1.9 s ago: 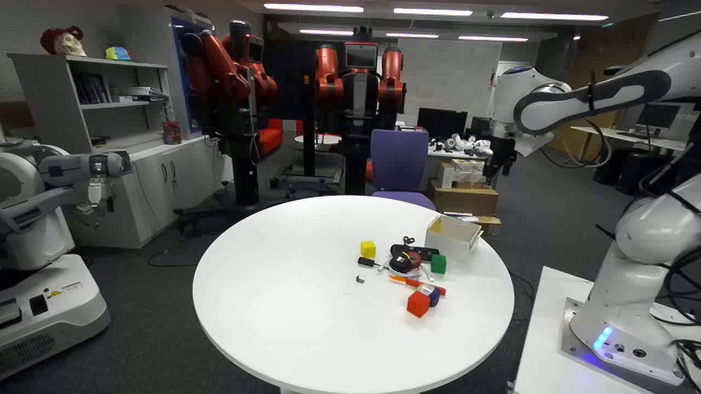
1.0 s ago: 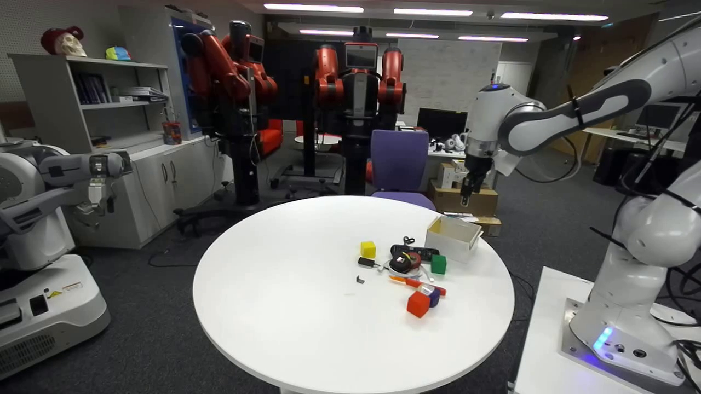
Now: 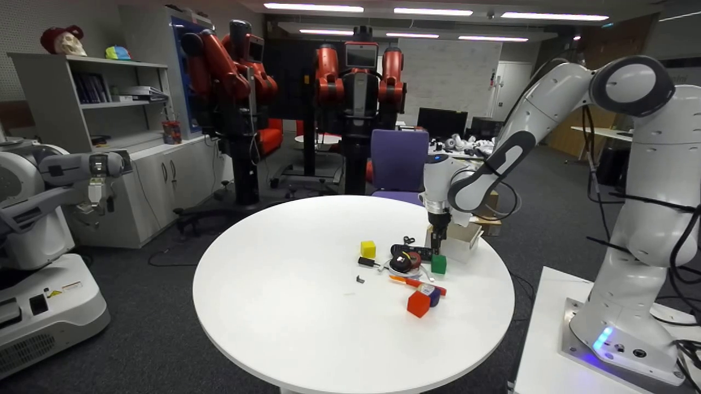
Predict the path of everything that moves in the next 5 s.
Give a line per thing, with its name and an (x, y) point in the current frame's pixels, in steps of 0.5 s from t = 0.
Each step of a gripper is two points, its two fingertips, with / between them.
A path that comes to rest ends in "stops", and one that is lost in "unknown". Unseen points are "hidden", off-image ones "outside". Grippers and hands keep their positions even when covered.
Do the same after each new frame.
green cube: (438, 264) (438, 264) (438, 264) (438, 264) (441, 259) (450, 249) (461, 236) (471, 229) (467, 233) hidden hidden
gripper: (443, 239)/(437, 254) (442, 247)/(437, 262) (442, 252)/(438, 266) (442, 256)/(438, 270) (439, 259)/(437, 269) (459, 230)/(455, 239) (469, 208)/(463, 216) (474, 227)/(468, 236) (470, 230)/(463, 239) (466, 222)/(455, 235) (457, 192)/(447, 205)

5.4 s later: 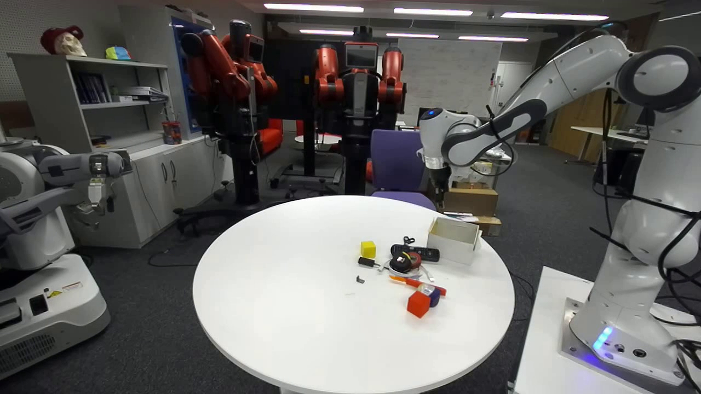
black remote control: (415, 253) (415, 253) (415, 253) (415, 253) (415, 253) (415, 253) (415, 253) (415, 254) (415, 253) (413, 249) (409, 235)
gripper: (445, 192)/(441, 207) (443, 198)/(441, 213) (432, 220)/(431, 236) (419, 231)/(418, 246) (417, 237)/(417, 253) (415, 242)/(416, 256) (415, 245)/(416, 257) (418, 250)/(419, 260) (421, 255)/(421, 259) (418, 251)/(418, 252) (413, 238)/(413, 239)

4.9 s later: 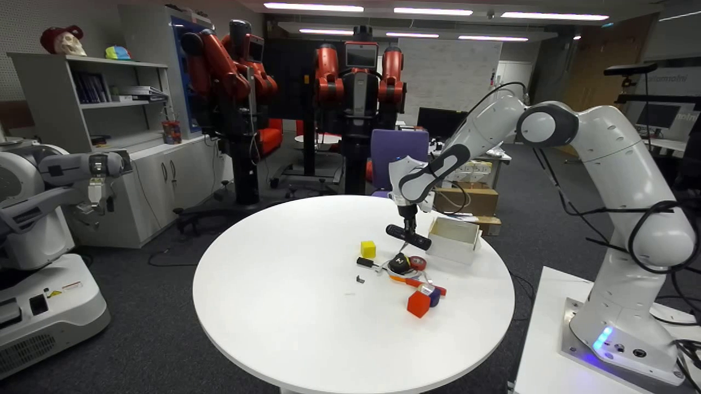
black remote control: (409, 238) (412, 220) (429, 207) (453, 218) (466, 228) (467, 238) stops
gripper: (414, 240)/(414, 240) (416, 223)/(416, 224) (435, 208)/(434, 209) (460, 221)/(460, 222) (473, 229)/(473, 230) (473, 229)/(472, 231) (467, 216)/(461, 222) (453, 200)/(442, 205) (425, 221)/(411, 229) (416, 246)/(399, 253) (415, 252)/(397, 260)

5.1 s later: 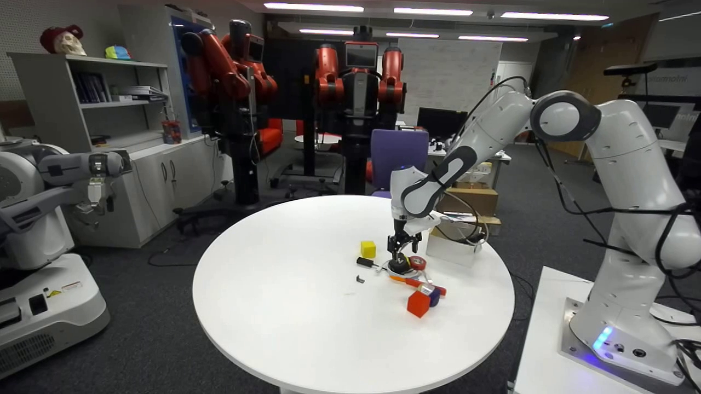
gripper: (414, 252)/(397, 260) (408, 254)/(391, 263) (405, 255)/(389, 264) (402, 257)/(390, 263) (397, 257)/(392, 260) (396, 249)/(393, 251) (397, 239)/(394, 240) (400, 231)/(395, 234) (411, 235)/(399, 244) (414, 238)/(401, 248) (408, 242)/(395, 252)

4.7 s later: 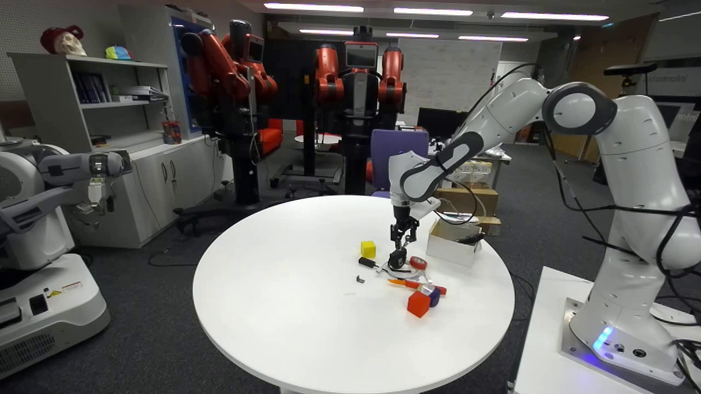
gripper: (413, 239)/(400, 249) (406, 245)/(392, 254) (404, 246)/(390, 256) (405, 247)/(391, 257) (407, 250)/(393, 260) (408, 251)/(394, 261) (407, 251)/(394, 262) stops

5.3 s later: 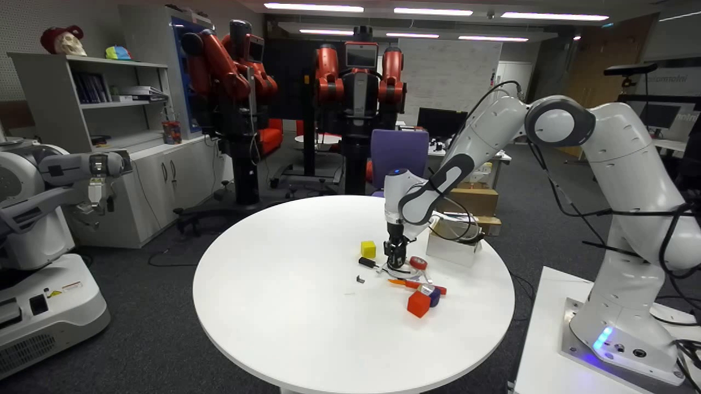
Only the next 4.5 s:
black tape measure: (396, 257) (401, 241) (417, 223) (441, 219) (454, 226) (453, 235) stops
gripper: (403, 253)/(393, 262) (404, 237)/(393, 246) (421, 217)/(411, 224) (448, 215)/(438, 223) (463, 221)/(454, 231) (460, 216)/(448, 229) (454, 201)/(441, 211) (443, 221)/(426, 227) (434, 244)/(417, 249) (431, 258)/(414, 263)

